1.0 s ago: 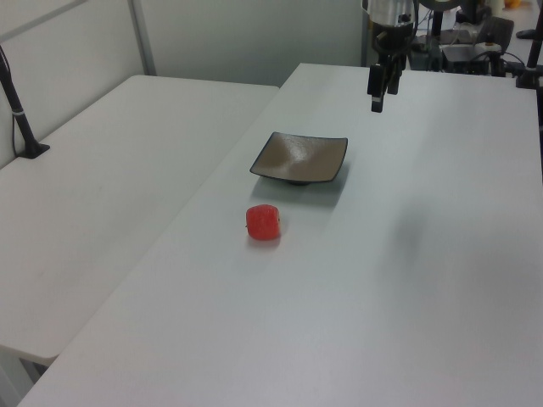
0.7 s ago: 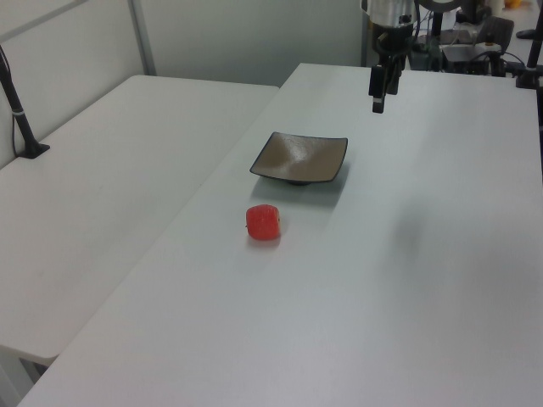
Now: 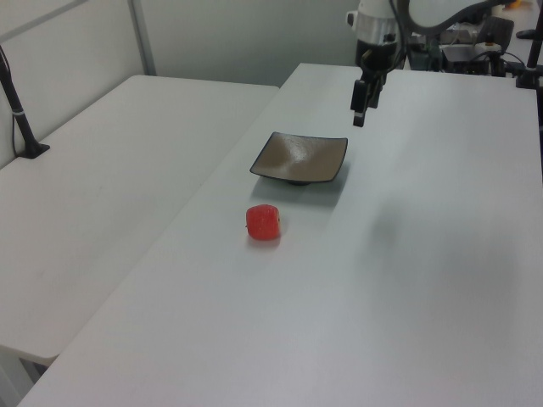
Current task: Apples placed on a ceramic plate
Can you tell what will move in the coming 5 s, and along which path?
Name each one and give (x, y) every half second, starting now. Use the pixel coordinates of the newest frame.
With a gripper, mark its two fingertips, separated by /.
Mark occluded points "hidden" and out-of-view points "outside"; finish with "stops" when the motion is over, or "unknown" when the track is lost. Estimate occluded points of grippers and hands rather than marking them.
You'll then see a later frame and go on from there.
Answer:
red apple: (263, 222) (263, 222) (263, 222) (263, 222) (263, 222) (261, 221) (255, 194) (272, 150) (290, 151) (304, 152) (302, 152)
gripper: (371, 108)/(358, 125) (327, 131)/(312, 147) (291, 162)/(279, 181) (274, 183)/(266, 206) (264, 200)/(257, 225) (260, 207)/(256, 226) (255, 180)/(249, 197) (273, 138)/(264, 153) (289, 135)/(278, 157) (301, 119)/(288, 142) (345, 111)/(330, 128)

